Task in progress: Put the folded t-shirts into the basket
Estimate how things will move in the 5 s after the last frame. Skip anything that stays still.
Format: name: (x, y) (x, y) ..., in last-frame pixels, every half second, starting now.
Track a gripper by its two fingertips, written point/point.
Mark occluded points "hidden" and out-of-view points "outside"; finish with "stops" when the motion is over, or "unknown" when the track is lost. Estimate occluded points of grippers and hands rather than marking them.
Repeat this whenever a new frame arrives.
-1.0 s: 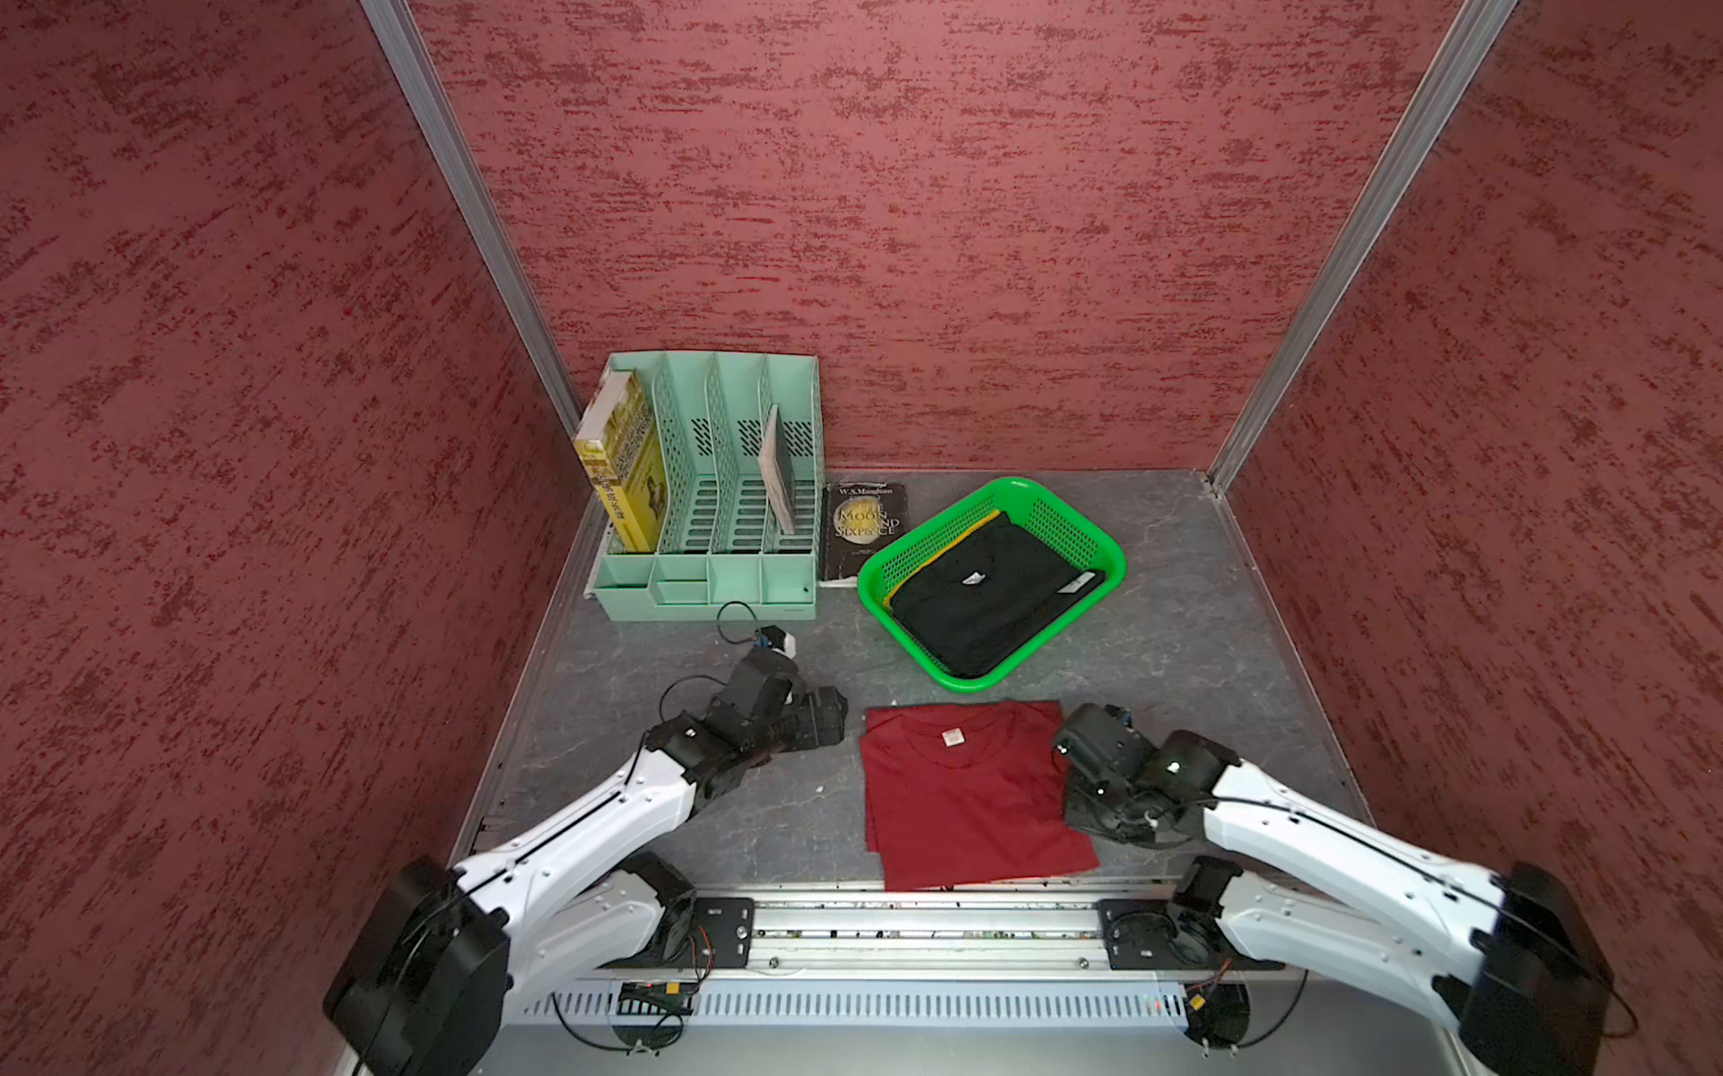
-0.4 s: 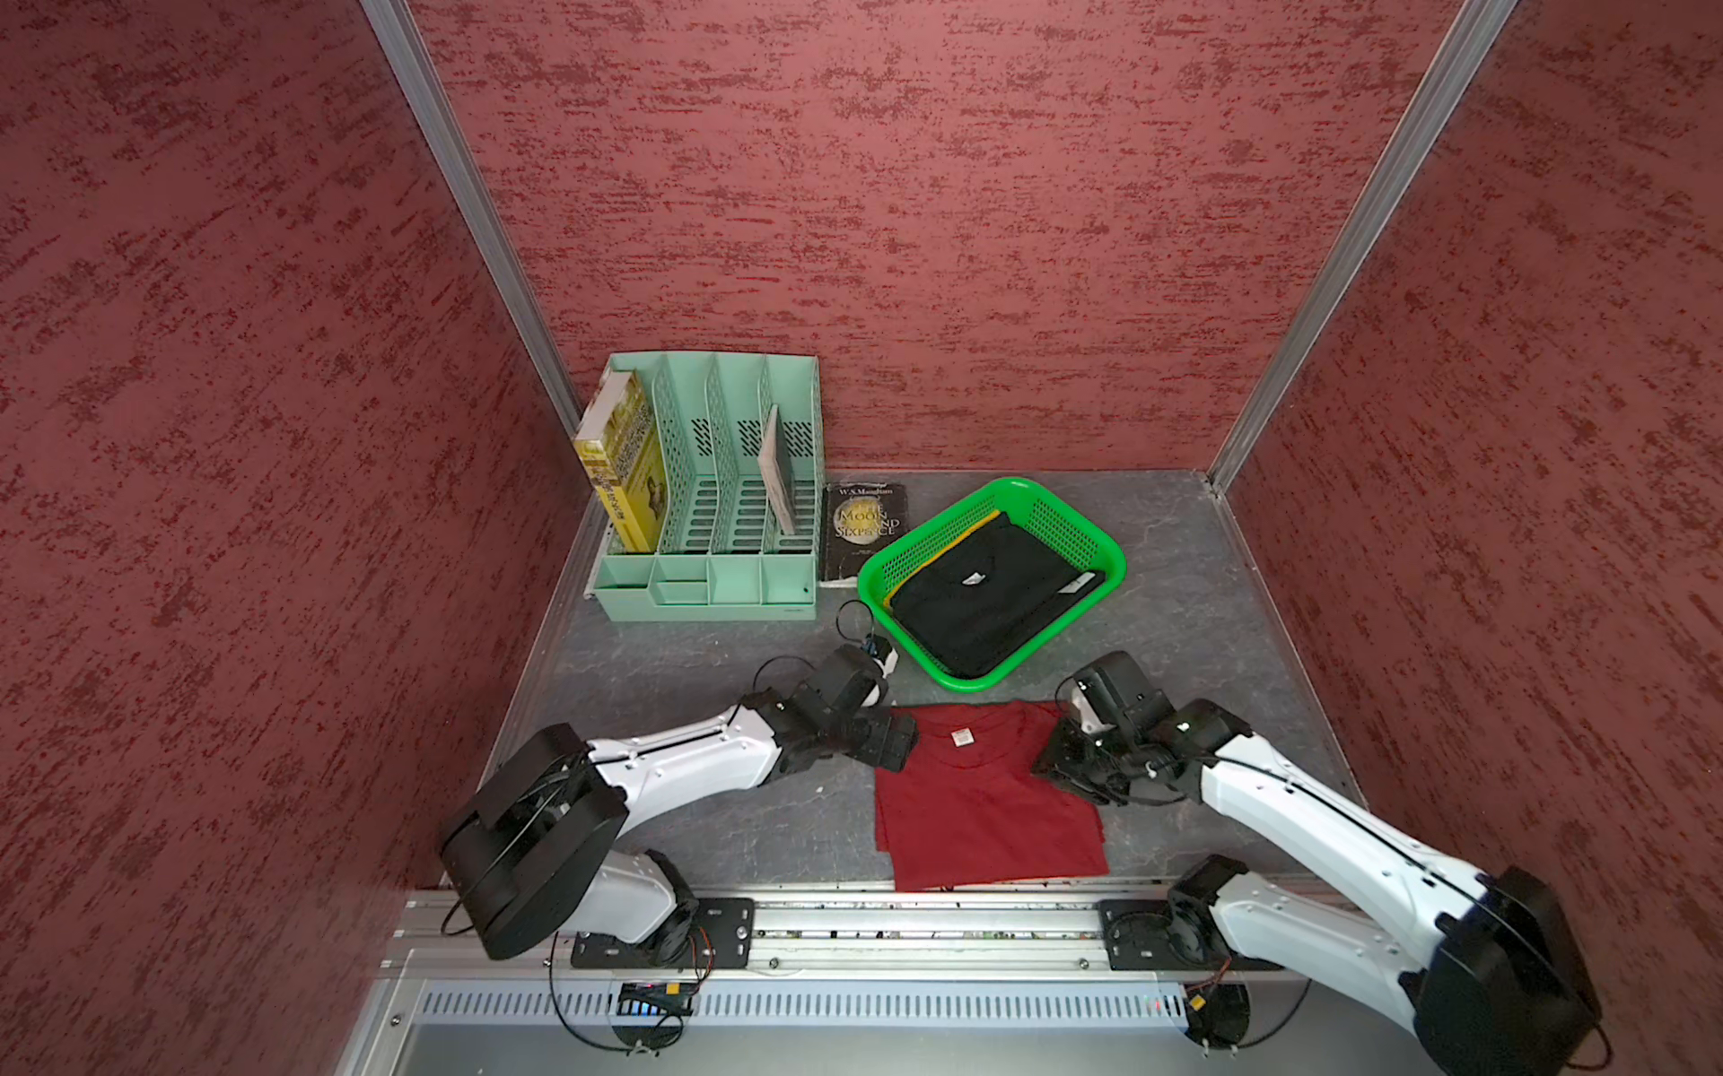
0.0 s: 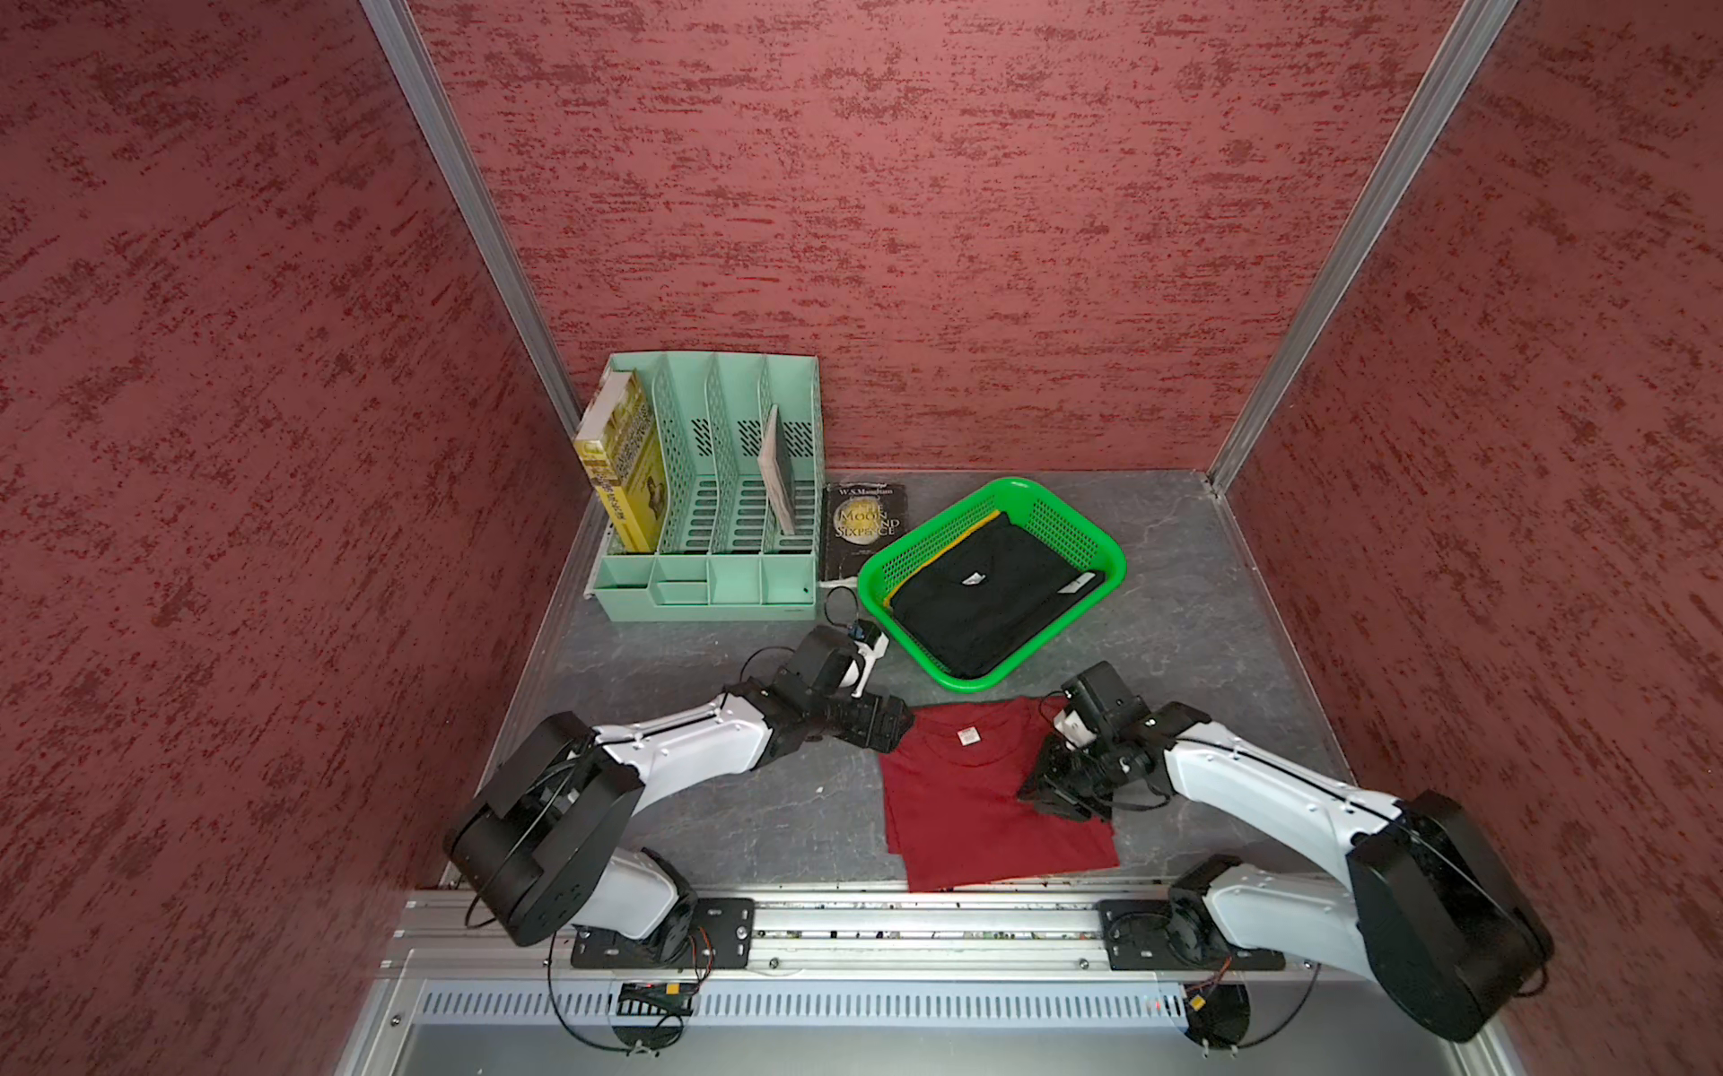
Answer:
red folded t-shirt: (993, 791) (1027, 781) (1031, 782) (1073, 799) (1088, 807) (1090, 812) (1090, 818) (1074, 745) (1066, 616) (1050, 603) (1026, 594)
robot's left gripper: (860, 703)/(912, 722) (898, 716)/(940, 748) (925, 731)/(931, 737) (980, 779)/(981, 784) (1004, 793)/(1005, 799) (1012, 794)/(1013, 800) (1016, 785)/(1017, 791) (1007, 740)/(1009, 746) (986, 606)/(989, 611) (951, 598)/(954, 601) (928, 602)/(932, 605)
robot's right gripper: (1019, 796)/(1035, 806) (1046, 744)/(1067, 759) (1037, 688)/(1069, 709) (1055, 681)/(1090, 707) (1040, 687)/(1079, 711) (1033, 691)/(1066, 710) (1057, 700)/(1061, 702) (1100, 637)/(1104, 639) (1115, 517)/(1119, 519) (1046, 501)/(1049, 503) (1023, 512)/(1026, 514)

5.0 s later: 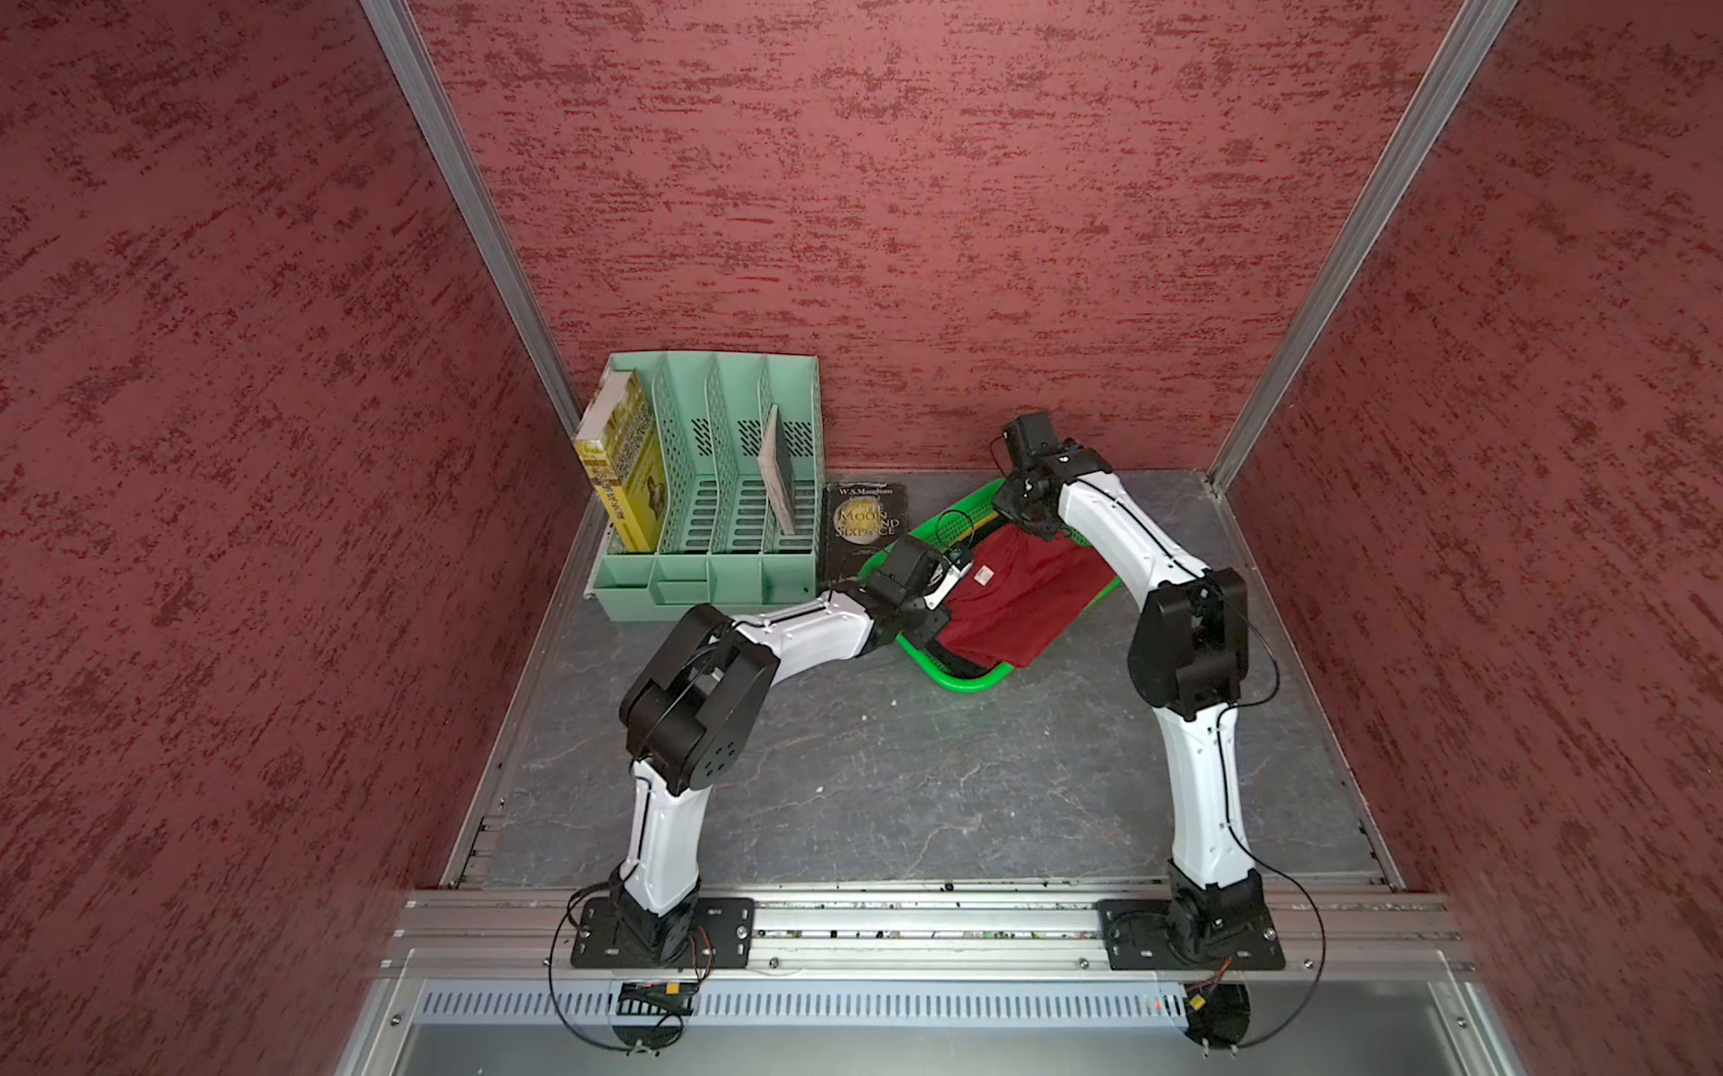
red folded t-shirt: (1026, 594) (1007, 594) (999, 594) (1001, 589) (994, 585) (991, 584) (977, 602) stops
robot's left gripper: (928, 602)/(932, 605) (908, 586)/(912, 589) (901, 575)/(904, 578) (884, 561)/(910, 586) (974, 614)/(983, 628) (967, 645)/(972, 652) (919, 662)/(927, 671) (806, 647)/(870, 677) (704, 661)/(772, 659) (690, 640)/(756, 647) (687, 609)/(748, 613)
robot's right gripper: (1023, 512)/(1026, 514) (1017, 514)/(1019, 516) (1012, 511)/(1014, 513) (1009, 498)/(1024, 510) (1025, 551)/(1042, 555) (1055, 599)/(1057, 599) (1037, 610)/(1053, 615) (1079, 576)/(1133, 591) (1093, 665)/(1159, 661) (1071, 642)/(1133, 632) (1088, 598)/(1151, 596)

